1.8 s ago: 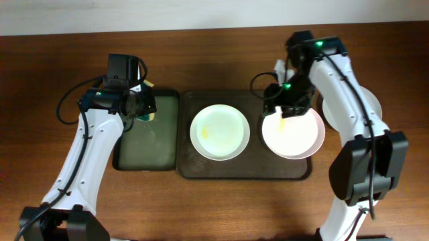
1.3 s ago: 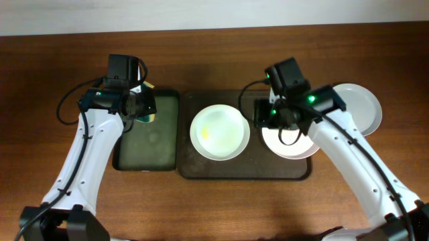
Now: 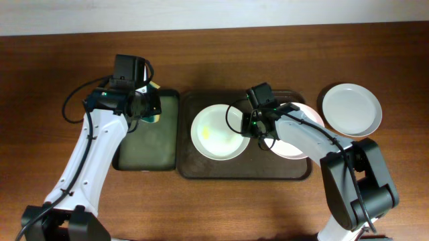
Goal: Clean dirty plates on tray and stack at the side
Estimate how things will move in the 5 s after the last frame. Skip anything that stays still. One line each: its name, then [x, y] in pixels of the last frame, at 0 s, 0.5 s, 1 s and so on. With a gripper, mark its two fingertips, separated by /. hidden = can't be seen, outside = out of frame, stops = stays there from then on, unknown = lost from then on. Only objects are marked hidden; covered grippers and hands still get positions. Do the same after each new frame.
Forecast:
green and yellow sponge: [150, 103] [157, 106] [179, 107] [200, 115] [202, 121] [204, 123] [204, 123] [211, 119] [217, 118] [219, 122] [222, 125]
robot's left gripper: [147, 104]/[147, 104] [152, 107]/[152, 107] [189, 105]/[189, 105] [203, 114]/[203, 114] [204, 120]/[204, 120] [205, 120]/[205, 120] [204, 120]/[204, 120] [207, 121]/[207, 121] [216, 112]/[216, 112] [210, 130]/[210, 130] [224, 125]/[224, 125]

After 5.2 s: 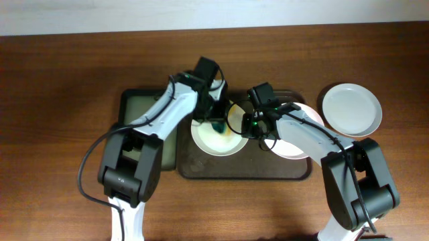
green and yellow sponge: [223, 119] [213, 117] [210, 116] [213, 102] [155, 114] [152, 129] stops
robot's left gripper: [225, 118]/[225, 118] [210, 113]/[210, 113] [211, 116]/[211, 116] [214, 104]/[214, 104] [152, 114]/[152, 114] [150, 131]/[154, 130] [132, 127]/[157, 124] [118, 103]/[154, 95] stops

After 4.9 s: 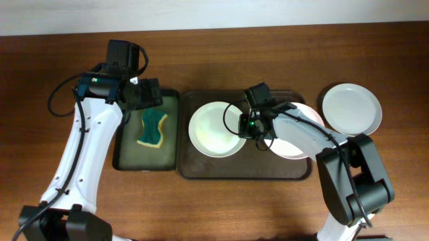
pale green plate: [217, 129] [212, 112] [200, 115] [170, 116] [156, 122] [142, 128] [176, 117] [243, 95] [317, 92] [366, 107] [364, 108]
robot's left gripper: [118, 103]/[154, 95] [119, 103]/[154, 95] [116, 78]/[151, 69] [87, 66]/[124, 52] stops
robot's right gripper: [246, 131]/[246, 131] [244, 111]/[244, 111] [229, 111]/[229, 111] [197, 107]/[197, 107] [178, 103]/[178, 103] [160, 118]/[161, 118] [167, 117]/[167, 117] [224, 93]/[224, 93] [361, 113]/[361, 113] [389, 130]/[389, 130] [390, 124]/[391, 124]

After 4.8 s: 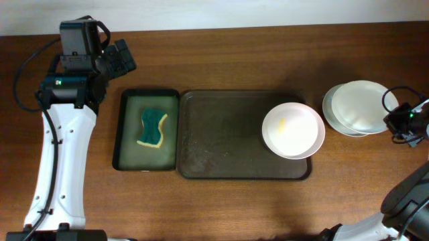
pale green plate: [365, 107] [363, 109] [355, 110] stops
pale pink plate: [293, 131] [293, 131] [293, 131] [293, 131] [292, 130] [291, 130] [284, 130] [270, 131] [257, 131] [249, 131] [248, 129]
robot's right gripper: [389, 126]/[389, 126] [387, 126]/[387, 126] [367, 121]/[376, 130] [341, 136]/[351, 144] [319, 136]/[333, 142] [321, 139]/[328, 142] [306, 138]/[307, 139] [288, 139]/[288, 139] [278, 132]/[278, 132] [278, 129]/[278, 129] [277, 125]/[277, 125]

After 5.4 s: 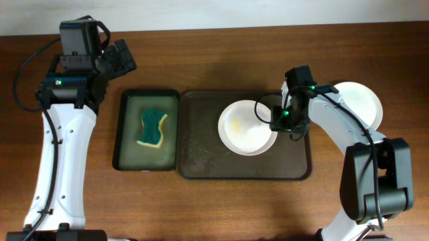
robot's left gripper: [87, 66]/[124, 52] [87, 66]/[124, 52] [87, 66]/[124, 52] [87, 66]/[124, 52] [87, 66]/[124, 52] [87, 66]/[124, 52] [87, 66]/[124, 52] [87, 66]/[124, 52] [88, 68]/[125, 55] [125, 101]/[157, 95] [140, 125]/[163, 124]
robot's right gripper: [271, 127]/[284, 128] [272, 130]/[289, 131] [273, 137]/[287, 140] [273, 131]/[279, 133] [276, 129]/[280, 130] [275, 130]/[279, 131] [277, 130]/[277, 130] [276, 130]/[282, 132] [279, 131]/[279, 131] stops

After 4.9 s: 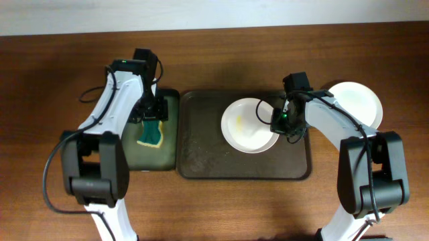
green and yellow sponge: [152, 128] [150, 129] [149, 129] [139, 89] [135, 74] [139, 88] [143, 103] [160, 93] [222, 105] [233, 108] [244, 111]
robot's left gripper: [139, 122]/[163, 121] [144, 129]/[163, 128] [151, 130]/[151, 130] [130, 75]/[130, 75] [132, 75]/[132, 75] [132, 97]/[132, 97] [140, 102]/[140, 102] [156, 90]/[156, 90] [222, 104]/[222, 104] [232, 114]/[232, 114] [247, 111]/[247, 111]

